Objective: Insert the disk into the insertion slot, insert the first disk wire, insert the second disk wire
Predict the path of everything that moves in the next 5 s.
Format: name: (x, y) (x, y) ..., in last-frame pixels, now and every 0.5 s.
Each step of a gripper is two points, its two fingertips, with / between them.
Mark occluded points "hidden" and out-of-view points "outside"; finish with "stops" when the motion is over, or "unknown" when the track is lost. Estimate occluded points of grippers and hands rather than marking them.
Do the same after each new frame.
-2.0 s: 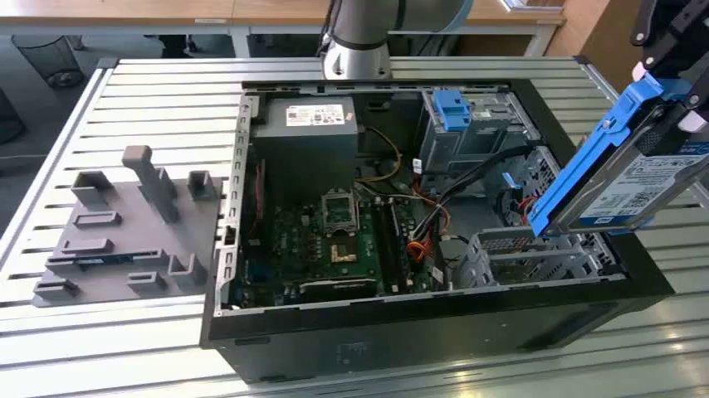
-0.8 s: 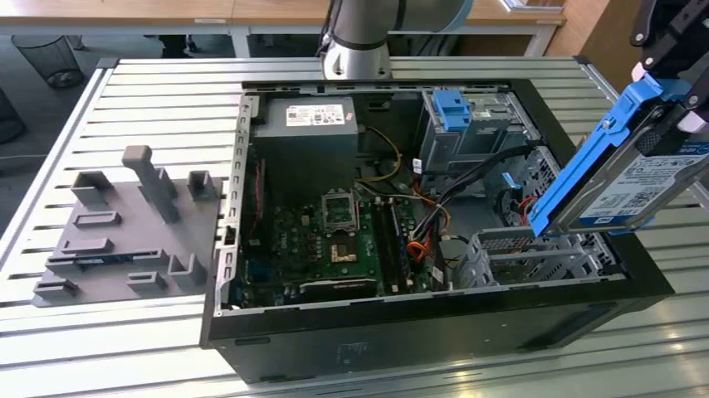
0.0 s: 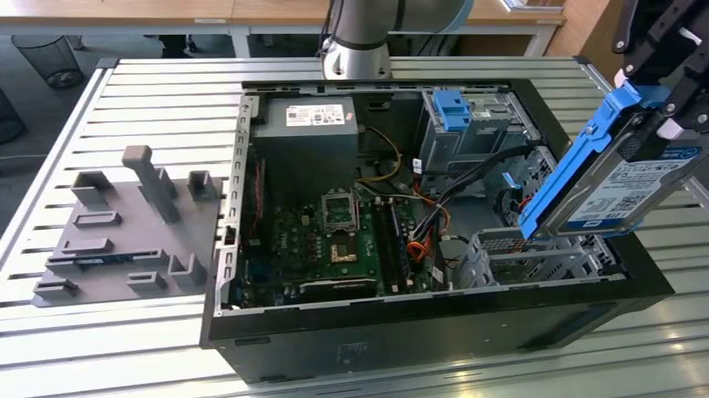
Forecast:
hard disk in blue caddy: (623, 168) (610, 172) (597, 175) (590, 177) (585, 179) (583, 181) (580, 184) (578, 186) (575, 187) (573, 189) (571, 191)
black robot gripper: (636, 156)/(626, 137) (620, 161)/(611, 143) (604, 166)/(595, 148) (594, 168)/(586, 150) (589, 171)/(581, 153) (585, 174)/(577, 157) (582, 177)/(574, 160) (579, 179)/(572, 162) (576, 182)/(569, 165) (573, 184)/(566, 167) (570, 186)/(564, 169)

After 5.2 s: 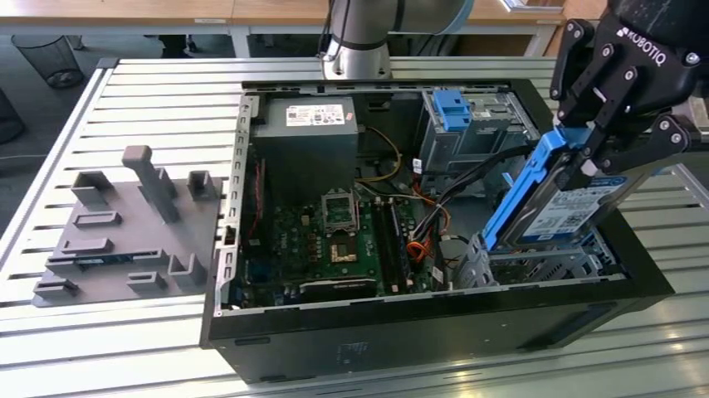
hard disk in blue caddy: (571, 192) (569, 195) (567, 197) (565, 199) (562, 202) (559, 205) (557, 208) (555, 210) (553, 213) (551, 215) (549, 217)
black robot gripper: (569, 187)/(563, 170) (568, 189)/(561, 173) (566, 191)/(559, 175) (563, 193)/(556, 177) (560, 197)/(553, 181) (558, 200)/(551, 184) (555, 203)/(548, 187) (552, 206)/(546, 190) (550, 208)/(545, 193) (548, 211)/(543, 196) (546, 214)/(540, 198)

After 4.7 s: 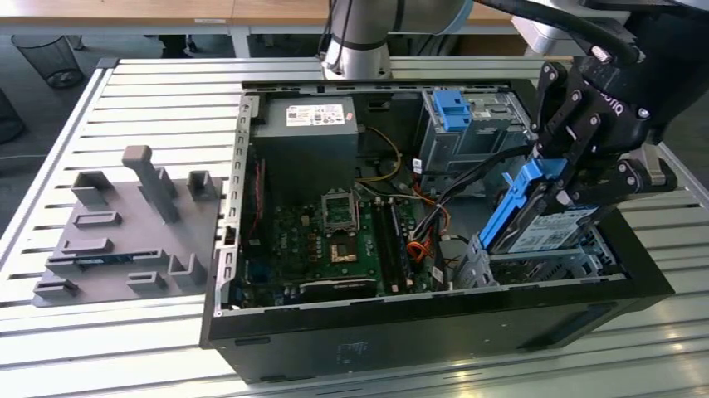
hard disk in blue caddy: (551, 216) (548, 218) (546, 221) (544, 223) (542, 225) (541, 227) (539, 230) (537, 233) (535, 235) (533, 238) (531, 242)
black robot gripper: (547, 212)/(542, 197) (545, 215)/(539, 199) (542, 217)/(537, 202) (540, 220)/(535, 205) (538, 223)/(532, 207) (536, 225)/(530, 210) (533, 228)/(528, 213) (531, 231)/(526, 216) (529, 234)/(524, 219) (527, 236)/(522, 222) (523, 240)/(519, 226)

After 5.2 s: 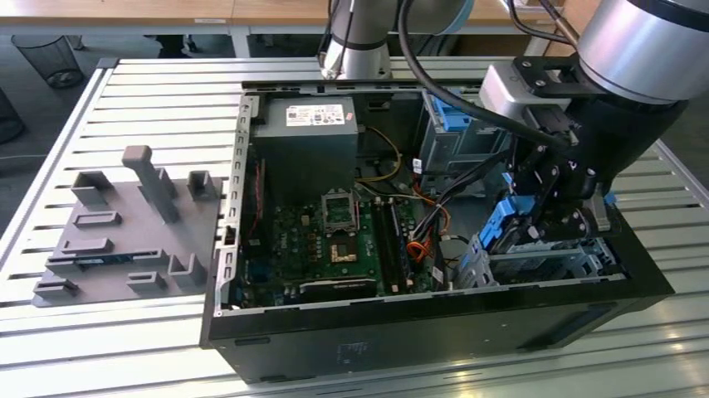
hard disk in blue caddy: (530, 243) (528, 245) (527, 247) (526, 249) (524, 252) (521, 256) (518, 259) stops

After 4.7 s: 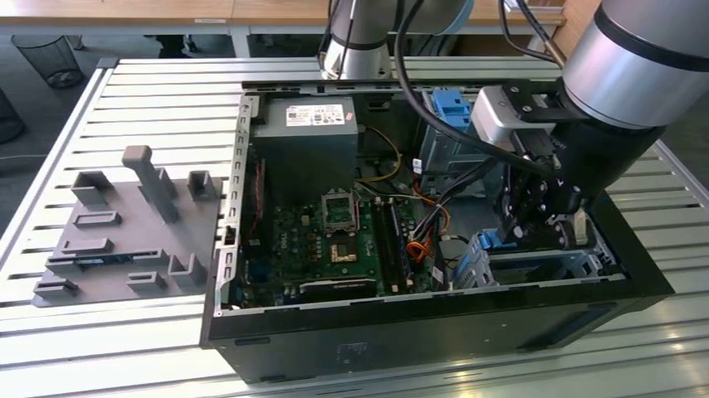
black robot gripper: (510, 243)/(507, 234) (510, 242)/(508, 234) (512, 242)/(510, 233) (515, 242)/(513, 233) (519, 241)/(517, 232) (522, 239)/(520, 230) (525, 235)/(523, 227) (529, 232)/(527, 223) (534, 228)/(531, 219) (538, 224)/(536, 215) (539, 219)/(537, 210)

